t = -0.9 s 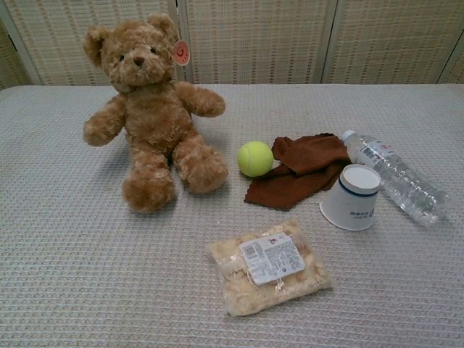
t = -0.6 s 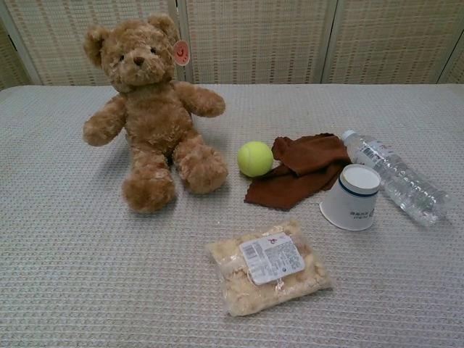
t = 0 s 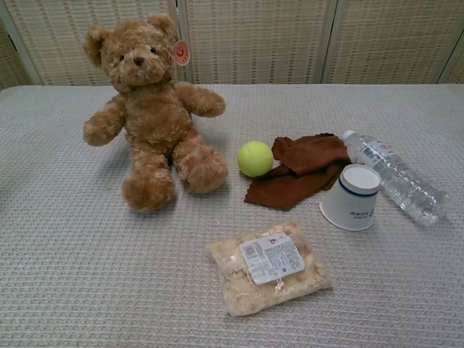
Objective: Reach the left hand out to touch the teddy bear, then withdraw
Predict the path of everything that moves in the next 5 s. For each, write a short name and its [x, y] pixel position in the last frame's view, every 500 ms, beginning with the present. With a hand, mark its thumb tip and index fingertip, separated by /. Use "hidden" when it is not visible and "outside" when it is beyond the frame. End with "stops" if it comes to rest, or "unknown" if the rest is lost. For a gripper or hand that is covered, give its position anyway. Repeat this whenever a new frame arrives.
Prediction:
five-fingered robot hand: outside outside outside [70, 146]/[73, 111] [84, 146]/[86, 112] [102, 138]/[99, 105] [108, 139]/[101, 108] [107, 130]/[98, 109] [105, 132]/[97, 112] [104, 129]/[98, 108] [104, 125]/[99, 104]

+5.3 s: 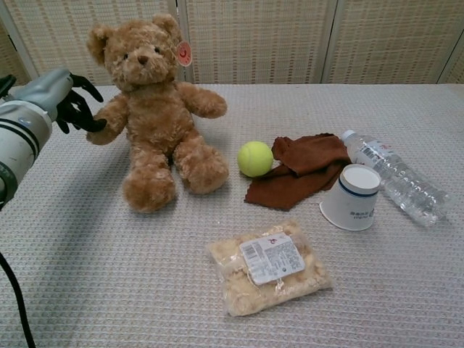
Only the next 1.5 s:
five-fingered robot hand: [106, 122]/[102, 101] [74, 125]/[77, 88] [31, 115]/[42, 52] outside

